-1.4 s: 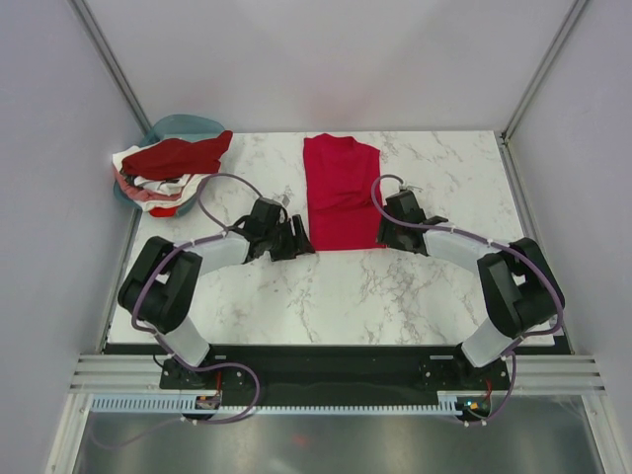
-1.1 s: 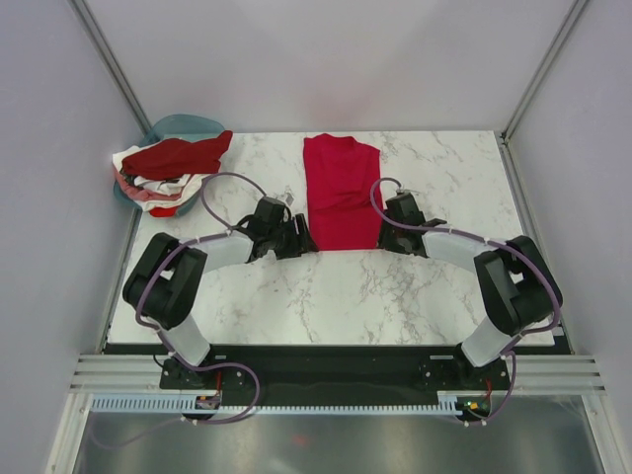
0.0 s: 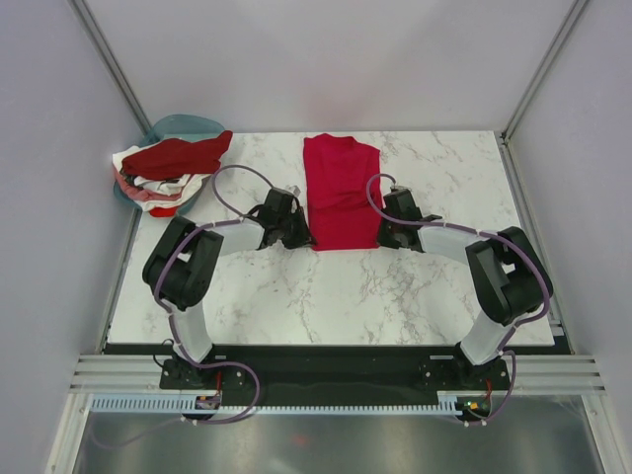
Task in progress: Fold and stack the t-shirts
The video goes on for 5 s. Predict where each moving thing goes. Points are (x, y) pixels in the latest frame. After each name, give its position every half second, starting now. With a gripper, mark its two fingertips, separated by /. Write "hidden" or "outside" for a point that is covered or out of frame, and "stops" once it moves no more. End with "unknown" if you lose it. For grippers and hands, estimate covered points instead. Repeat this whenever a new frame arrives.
crimson t-shirt: (343, 194) (339, 196) (334, 187) (335, 205) (334, 221) (335, 224) (337, 219) (336, 215) (336, 215) (336, 215) (363, 208)
robot's left gripper: (316, 243)/(316, 243) (309, 248)/(309, 248) (312, 210)/(312, 210) (299, 249)/(299, 249) (298, 263)/(298, 263) (305, 239)/(305, 239) (298, 214)/(298, 214) (289, 189)/(311, 175) (276, 230)/(298, 218) (284, 226)/(298, 218) (293, 228)/(304, 221)
robot's right gripper: (378, 241)/(378, 241) (377, 237)/(377, 237) (372, 201)/(372, 201) (377, 232)/(377, 232) (379, 240)/(379, 240) (378, 213)/(378, 213) (367, 185)/(367, 185) (347, 164)/(373, 171) (361, 199)/(384, 204) (361, 199)/(379, 203) (389, 199)/(389, 199)

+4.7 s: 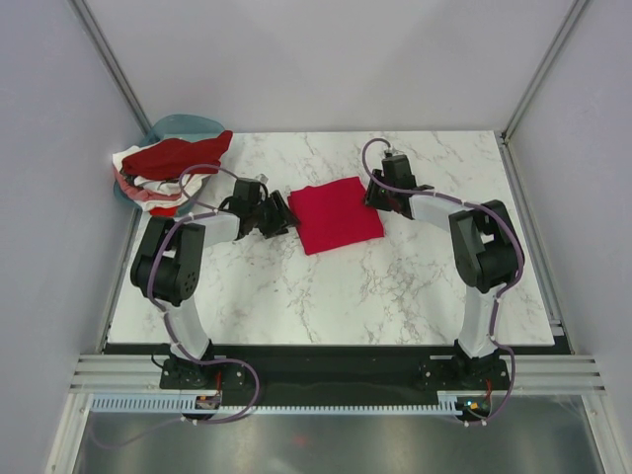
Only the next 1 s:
crimson t-shirt: (336, 215) (378, 204) (430, 198)
robot's right gripper: (364, 201)/(373, 203) (416, 198)/(416, 198) (476, 186)/(492, 198)

